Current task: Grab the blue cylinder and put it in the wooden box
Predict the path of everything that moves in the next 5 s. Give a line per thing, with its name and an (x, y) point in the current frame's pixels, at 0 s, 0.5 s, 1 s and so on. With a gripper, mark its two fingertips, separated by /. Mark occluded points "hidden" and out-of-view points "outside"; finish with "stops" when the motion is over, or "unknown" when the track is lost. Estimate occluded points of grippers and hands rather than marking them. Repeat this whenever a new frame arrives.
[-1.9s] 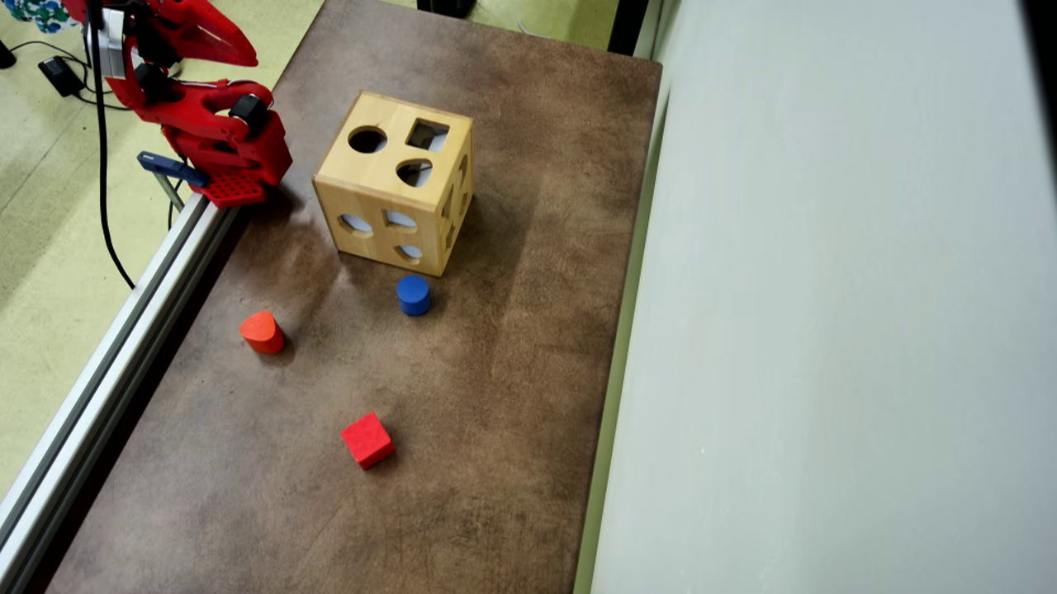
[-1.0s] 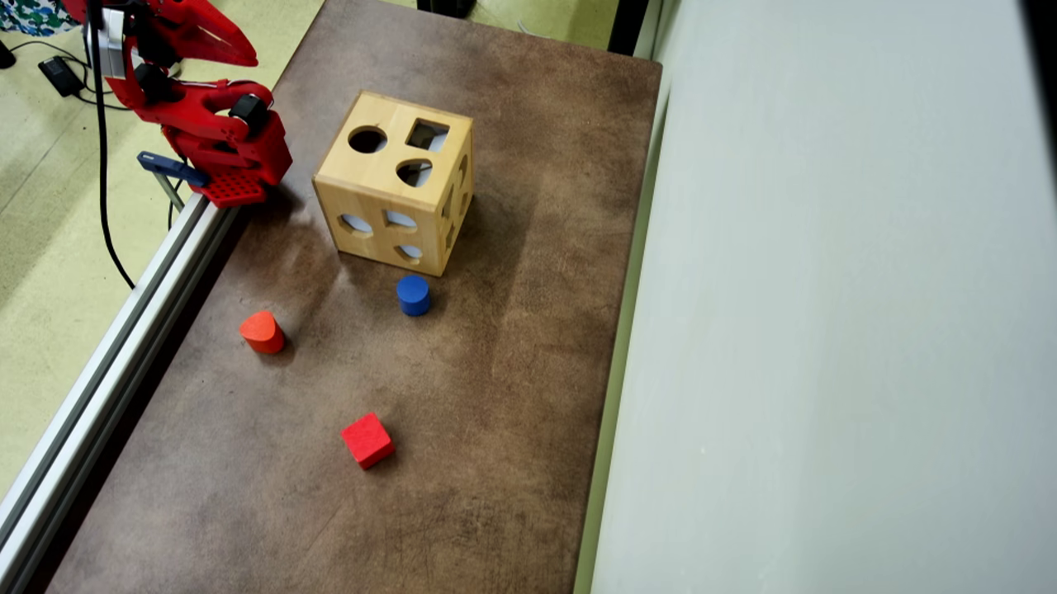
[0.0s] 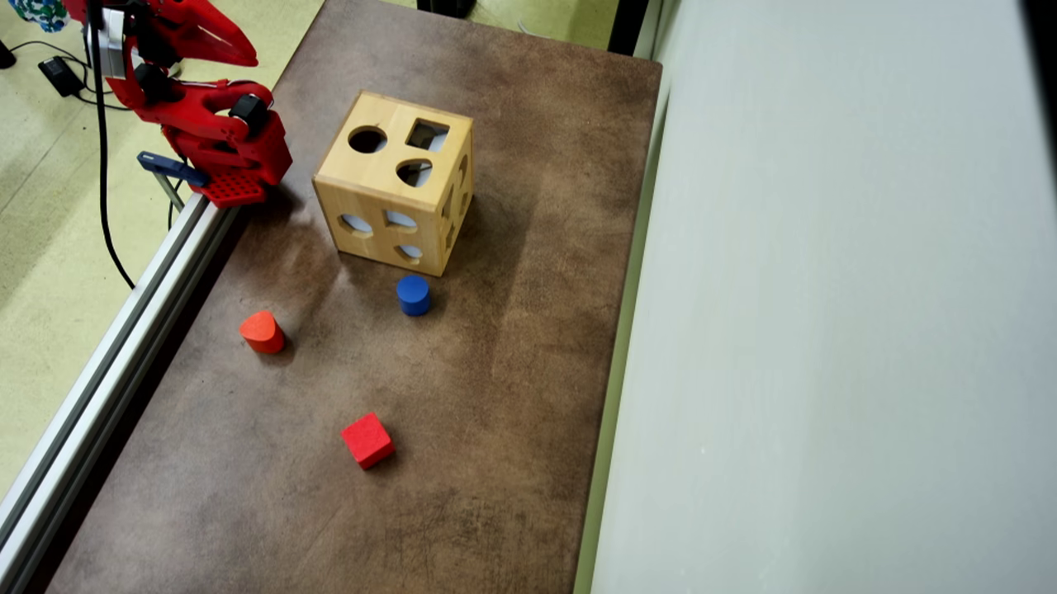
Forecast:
gripper: (267, 69)/(267, 67) (311, 88)/(312, 87) (346, 145)/(347, 145) (370, 234)/(371, 234) (401, 275)/(403, 276) (420, 257)/(422, 258) (411, 268)/(420, 270) (399, 261)/(425, 271) (388, 268)/(415, 281) (388, 268)/(420, 283) (385, 277)/(416, 294)

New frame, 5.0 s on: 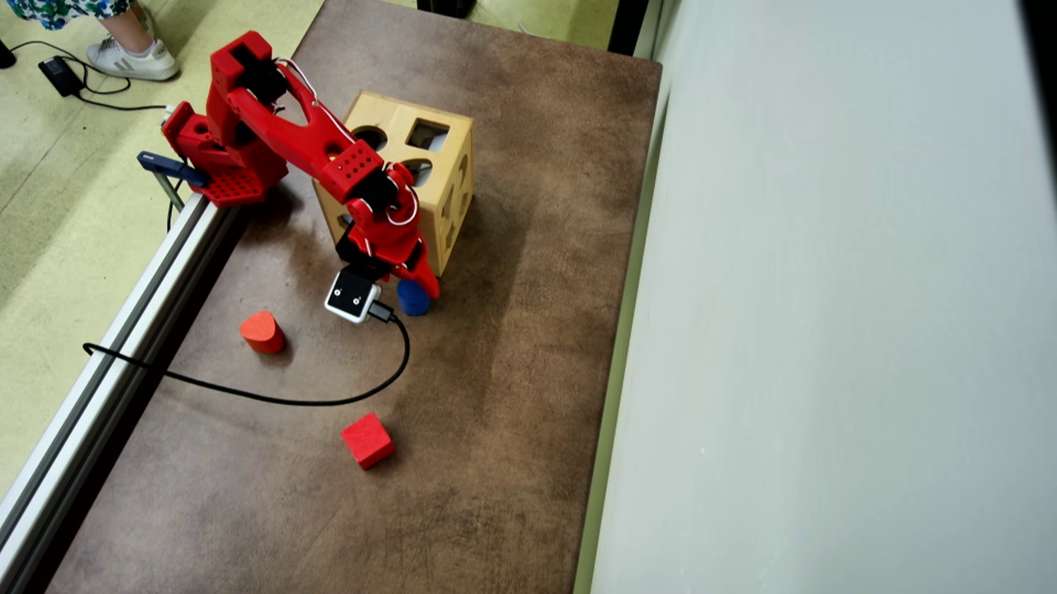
blue cylinder: (413, 295) (413, 295) (408, 294) (405, 294) (414, 282) (367, 202) (378, 157) (386, 125) (373, 116) (366, 122) (364, 128)
gripper: (387, 278)/(418, 295) (392, 286)/(424, 302) (388, 286)/(419, 303) (389, 287)/(407, 297) (407, 279)/(426, 287) (356, 201)/(374, 207) (362, 151)/(384, 155) (364, 123)/(387, 124) (354, 116)/(377, 116) (349, 125)/(372, 126) (346, 130)/(369, 132)

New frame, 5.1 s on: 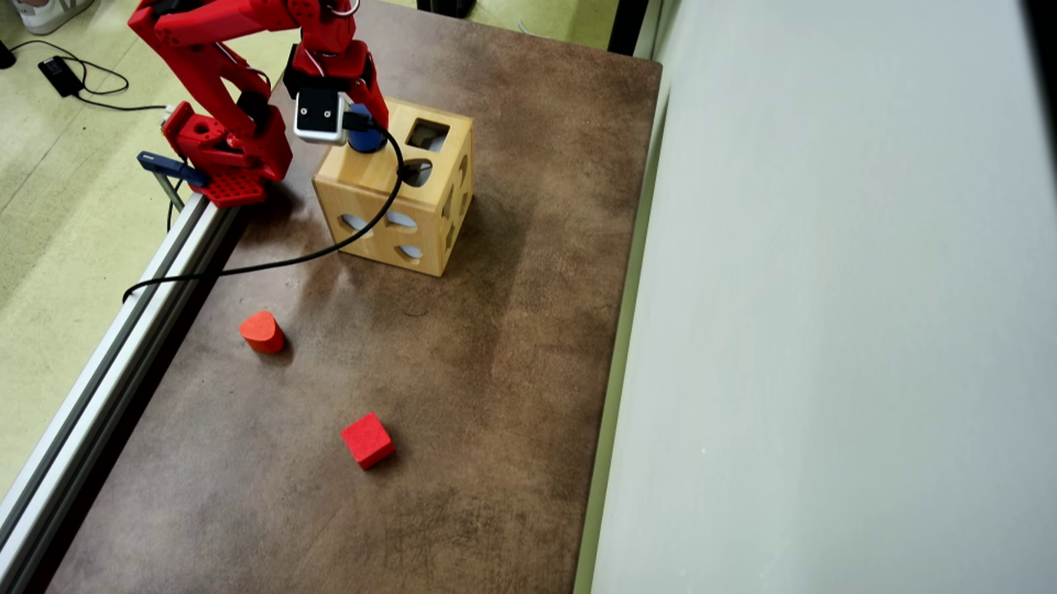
gripper: (346, 130)/(369, 132) (343, 130)/(366, 133) (343, 131)/(366, 134) (343, 131)/(366, 134) (343, 131)/(376, 135) (341, 120)/(351, 120) (298, 91)/(299, 90) (257, 75)/(257, 74) (256, 75)/(256, 74) (265, 65)/(265, 64) (263, 68)/(263, 67)

